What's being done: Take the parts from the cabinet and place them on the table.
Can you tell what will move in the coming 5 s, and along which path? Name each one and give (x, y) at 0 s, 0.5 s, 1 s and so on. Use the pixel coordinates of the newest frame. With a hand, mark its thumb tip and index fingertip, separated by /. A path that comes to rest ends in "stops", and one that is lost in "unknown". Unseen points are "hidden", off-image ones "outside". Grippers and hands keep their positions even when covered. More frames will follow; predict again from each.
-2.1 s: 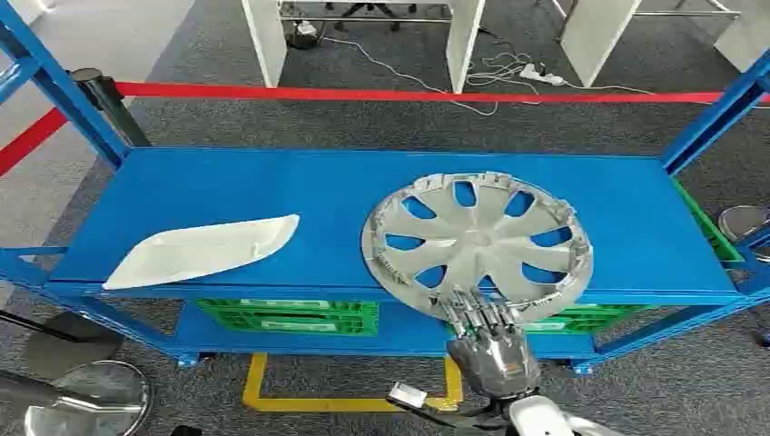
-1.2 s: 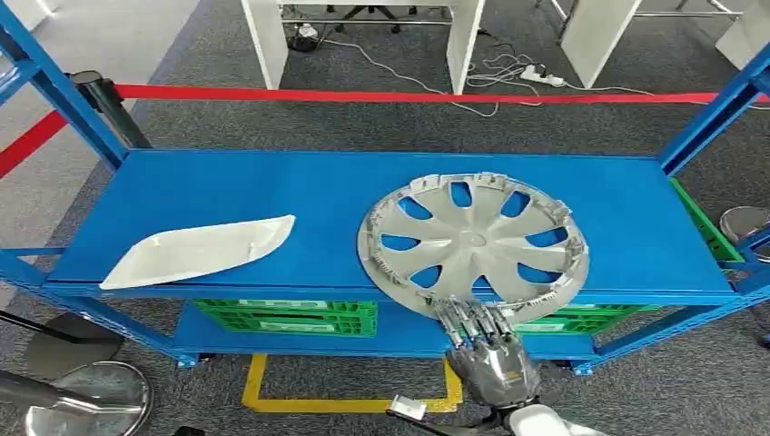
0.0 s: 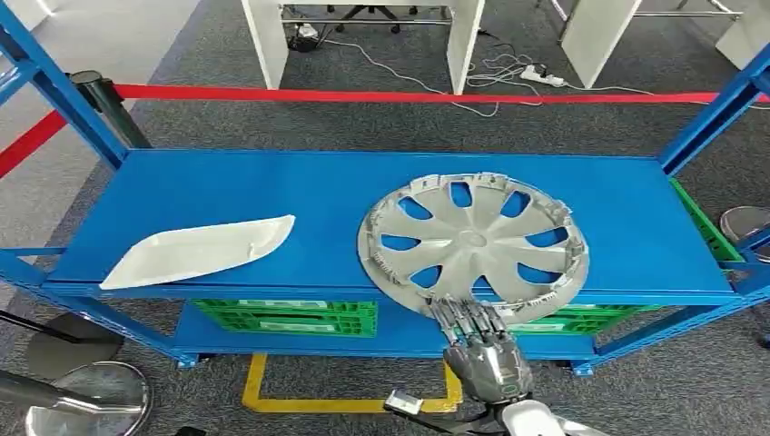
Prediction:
grey plastic wheel cover: (473, 247) (473, 247) (473, 247) (474, 247) (475, 251) (476, 254) (485, 253) (492, 247) (484, 237) (451, 258) (442, 277)
right robot hand: (452, 322)/(430, 300) (457, 317)/(434, 294) (459, 315)/(436, 292) (461, 313)/(437, 290) (466, 312)/(456, 293) (472, 311)/(475, 295) (478, 307)/(487, 286) (488, 300)/(496, 279) (511, 297)/(528, 288) (507, 287)/(531, 294) (507, 286)/(532, 296)

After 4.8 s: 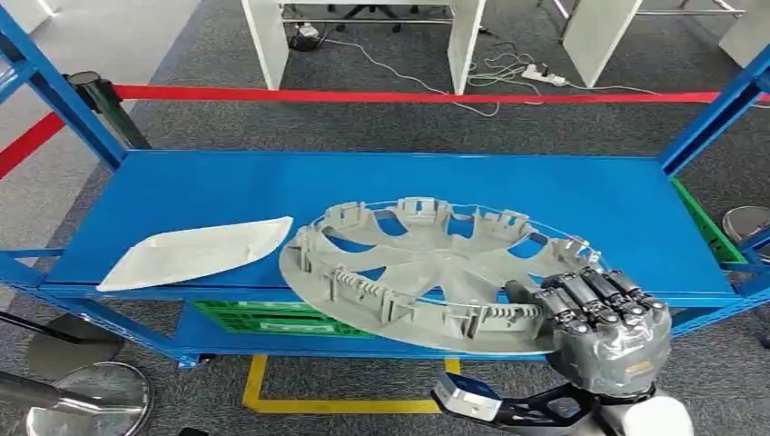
grey plastic wheel cover: (445, 277) (438, 276) (407, 283) (375, 290) (378, 296) (390, 290) (418, 287) (449, 286) (489, 294) (537, 304) (559, 311)
right robot hand: (508, 287)/(533, 296) (505, 285)/(531, 296) (476, 292)/(504, 299) (448, 299)/(476, 302) (457, 300)/(485, 311) (471, 295)/(502, 310) (500, 295)/(533, 313) (532, 296)/(568, 318) (572, 306)/(608, 331) (617, 319)/(652, 347) (637, 326)/(673, 355)

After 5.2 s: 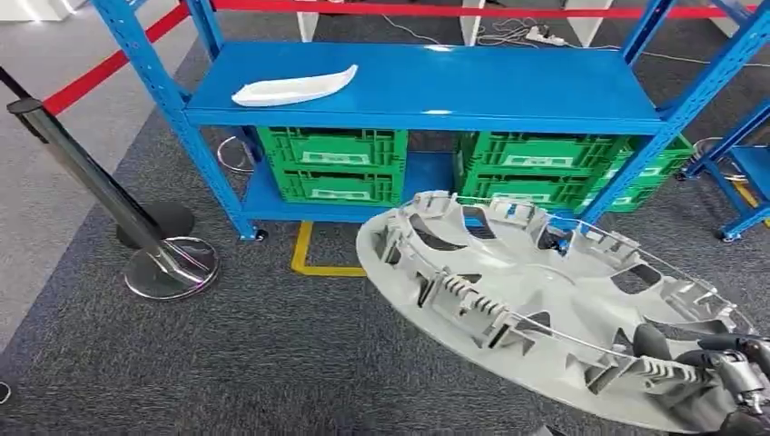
grey plastic wheel cover: (565, 313) (588, 318) (594, 322) (598, 323) (609, 321) (634, 315) (656, 311) (672, 313) (688, 314) stops
right robot hand: (642, 328)/(679, 358) (665, 336)/(702, 366) (669, 339)/(706, 369) (674, 340)/(711, 372) (688, 342)/(727, 375) (722, 343)/(755, 376) outside outside outside outside outside

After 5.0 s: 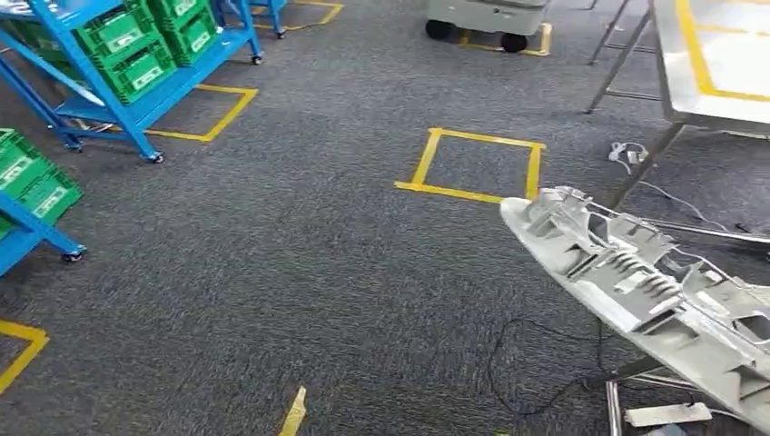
grey plastic wheel cover: (691, 316) (704, 322) (693, 324) (705, 323) (701, 323) (710, 323) (710, 316) (726, 318) (731, 322) (745, 328) (765, 327)
human hand: outside outside outside outside outside outside (700, 63)/(689, 72) (618, 40)/(608, 48) (525, 32)/(515, 38) (431, 25)/(423, 30) (398, 25)/(389, 30)

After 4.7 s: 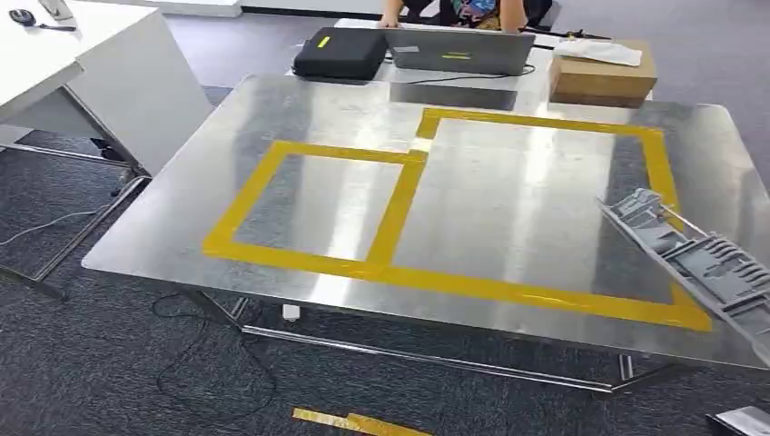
grey plastic wheel cover: (764, 330) (765, 325) hidden hidden (768, 347) (768, 338) (768, 301) (737, 285) (707, 279) (697, 286) (625, 286)
right robot hand: outside outside outside outside outside outside outside outside (706, 335)/(724, 303) (677, 338)/(692, 301) (595, 341)/(602, 306)
human hand: (398, 25)/(390, 30) (397, 25)/(389, 30) (396, 25)/(388, 30) (395, 26)/(387, 31) (397, 26)/(389, 31) (391, 28)/(383, 33) (370, 32)/(362, 37) (362, 33)/(354, 38) (359, 34)/(351, 39) (364, 36)/(355, 41) (366, 37)/(357, 41)

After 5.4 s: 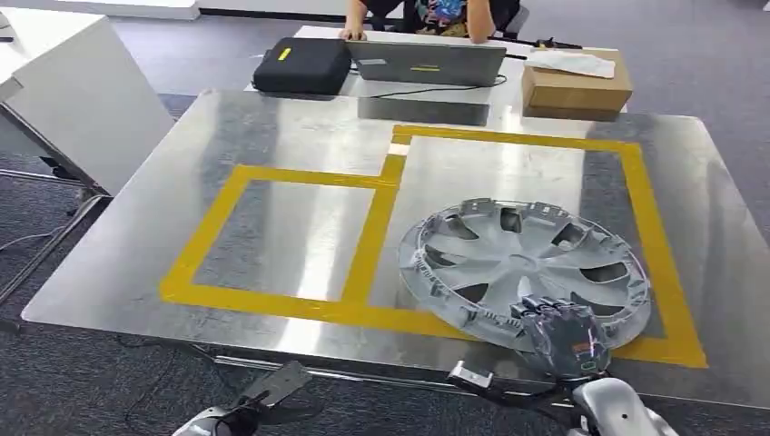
grey plastic wheel cover: (525, 276) (546, 273) (568, 271) (564, 274) (559, 278) (554, 281) (532, 273) (514, 249) (515, 218) (505, 190) (517, 167)
right robot hand: (516, 338)/(515, 307) (532, 341)/(558, 298) (549, 344)/(600, 289) (549, 352)/(599, 296) (549, 360)/(598, 304) (554, 369)/(611, 314) (578, 382)/(665, 347) (603, 398)/(670, 381) (621, 409)/(657, 393) outside outside
left robot hand: (286, 388)/(272, 375) (282, 388)/(267, 375) (277, 389)/(262, 376) (274, 389)/(260, 376) (272, 389)/(258, 376) (268, 388)/(256, 374) (259, 384)/(252, 364) (254, 383)/(247, 360) (244, 387)/(235, 365) (225, 395)/(214, 375) (220, 397)/(209, 377)
human hand: (366, 37)/(357, 41) (367, 37)/(359, 41) (368, 37)/(360, 41) (368, 37)/(360, 41) (368, 37)/(360, 41) (367, 38)/(359, 42) (356, 36)/(347, 40) (347, 26)/(339, 30) (354, 18)/(345, 22) outside outside

